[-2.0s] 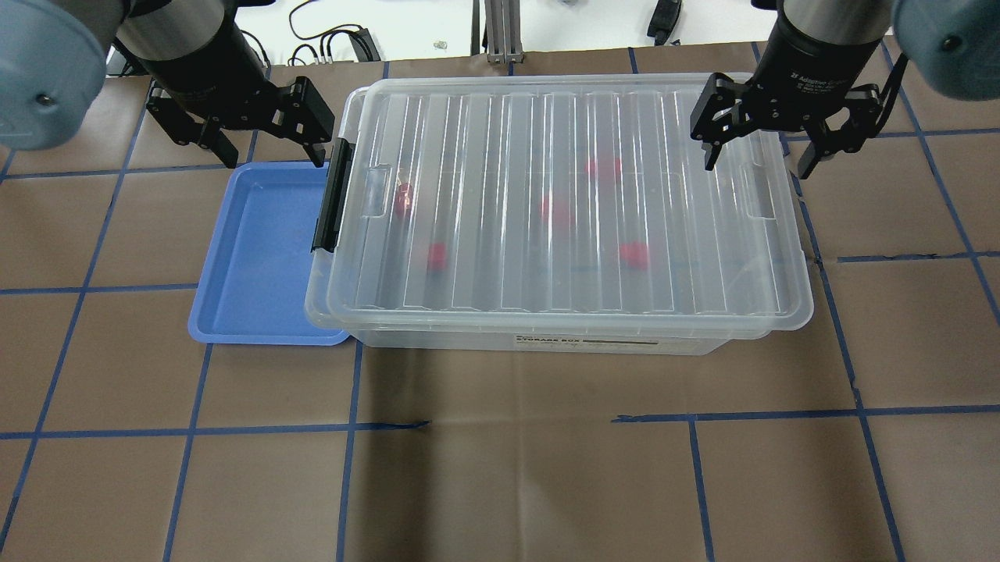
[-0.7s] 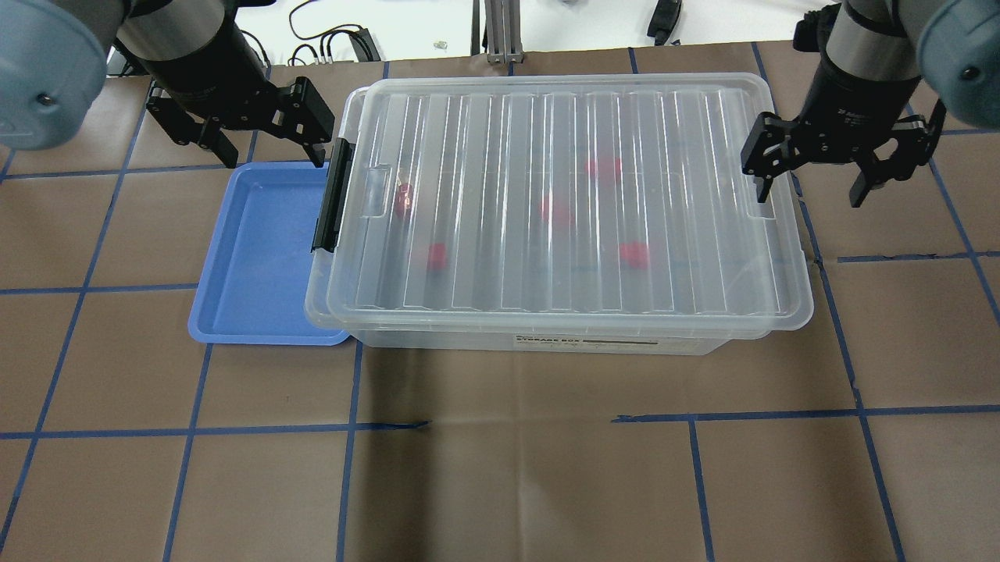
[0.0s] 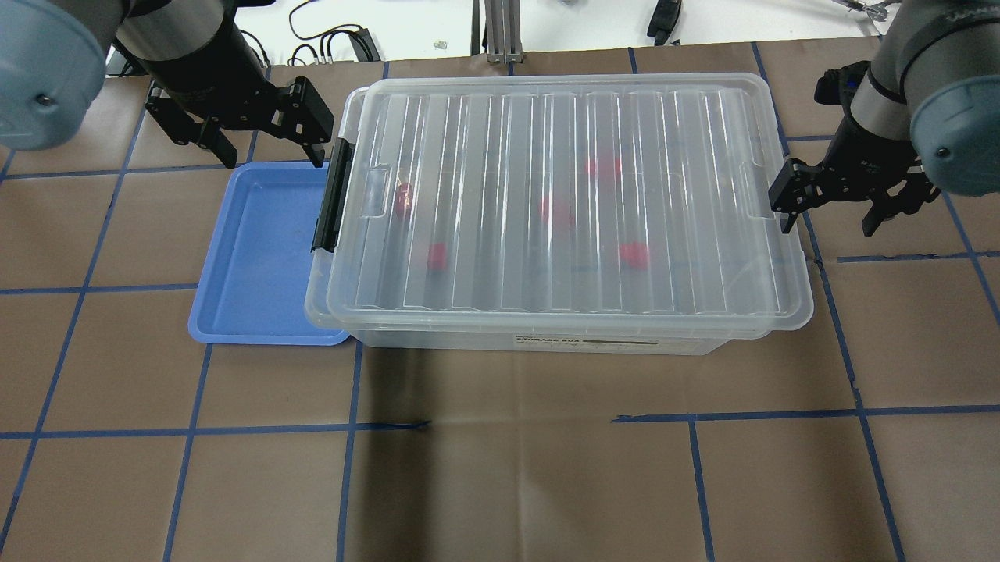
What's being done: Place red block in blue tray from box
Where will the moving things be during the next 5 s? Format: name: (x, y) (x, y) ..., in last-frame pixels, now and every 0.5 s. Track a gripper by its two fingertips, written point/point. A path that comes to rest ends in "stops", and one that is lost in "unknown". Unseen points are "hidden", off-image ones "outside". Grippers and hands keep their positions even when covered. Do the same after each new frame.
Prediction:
clear plastic box lid: (569, 198) (569, 198) (610, 199) (656, 200) (708, 201) (740, 200) (744, 201) stops
robot's left gripper: (238, 162)/(318, 160) (238, 162)/(318, 160) (238, 162)/(318, 160) (238, 163)/(318, 161) (249, 165)/(327, 166) (272, 174)/(332, 204) (302, 172)/(326, 226) (340, 166)/(335, 225) (385, 170)/(377, 225) (407, 195)/(399, 244) (423, 218)/(416, 264)
robot's right gripper: (787, 227)/(863, 230) (778, 233)/(850, 234) (809, 230)/(880, 226) (879, 232)/(951, 227) (939, 233)/outside (989, 233)/outside outside (930, 165)/outside (786, 160)/(877, 170) (722, 169)/(810, 182) (710, 173)/(796, 187)

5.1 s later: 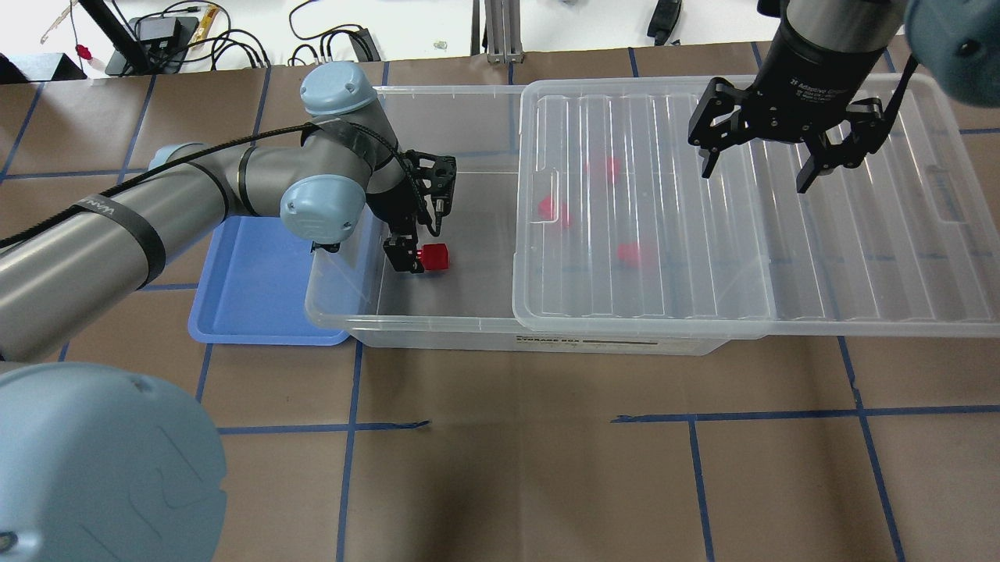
clear plastic box lid: (748, 201) (748, 201) (748, 201) (748, 201) (748, 201) (748, 201) (748, 201) (745, 201) (720, 201) (675, 198) (640, 196)
red block: (430, 256) (423, 234) (416, 211) (390, 182) (305, 178) (265, 217) (270, 250) (276, 261) stops
robot's left gripper: (425, 223)/(419, 268) (431, 236)/(425, 275) (425, 226)/(423, 244) (391, 175)/(389, 196) (294, 164)/(290, 183) (257, 215)/(252, 233) (271, 243)/(266, 261) (275, 248)/(269, 275) (257, 214)/(246, 262) (229, 172)/(214, 227) (224, 157)/(205, 219)
robot's right gripper: (708, 174)/(795, 187) (707, 175)/(793, 188) (706, 175)/(792, 189) (721, 174)/(807, 184) (852, 167)/(940, 171) outside outside (996, 237)/outside (965, 239)/outside (916, 226)/(986, 220) (881, 223)/(948, 217)

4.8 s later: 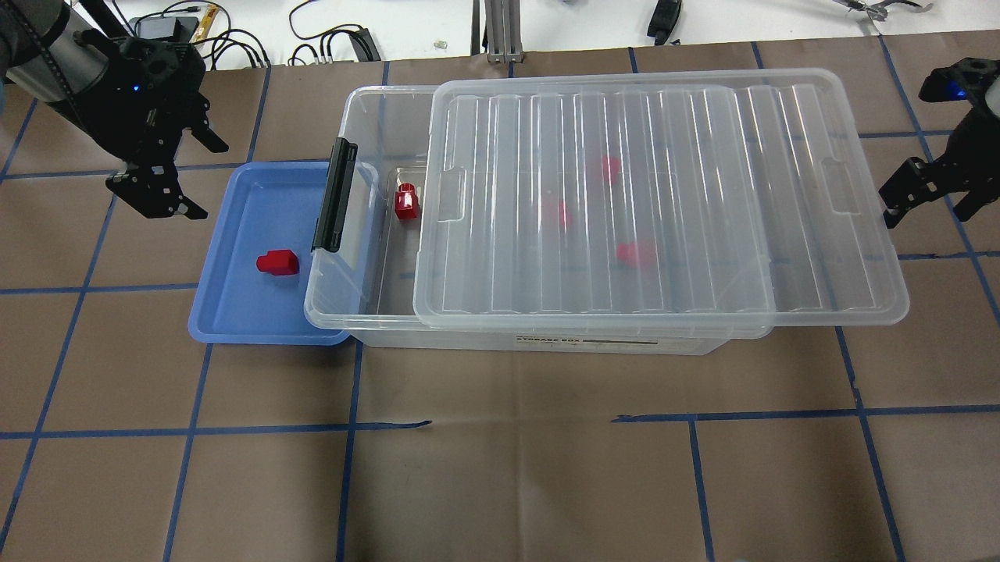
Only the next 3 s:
clear plastic box lid: (648, 195) (629, 197) (594, 197) (587, 197) stops
robot's left gripper: (223, 157)/(205, 217) (218, 159)/(209, 221) (241, 162)/(268, 214) (264, 180)/(322, 209) (238, 188)/(314, 199) (227, 193)/(307, 195) (228, 194)/(307, 196)
robot's right gripper: (891, 222)/(959, 216) (866, 226)/(932, 222) (831, 223)/(897, 218) (805, 220)/(870, 216) (787, 204)/(855, 199) (721, 177)/(801, 182) (700, 173)/(787, 183)

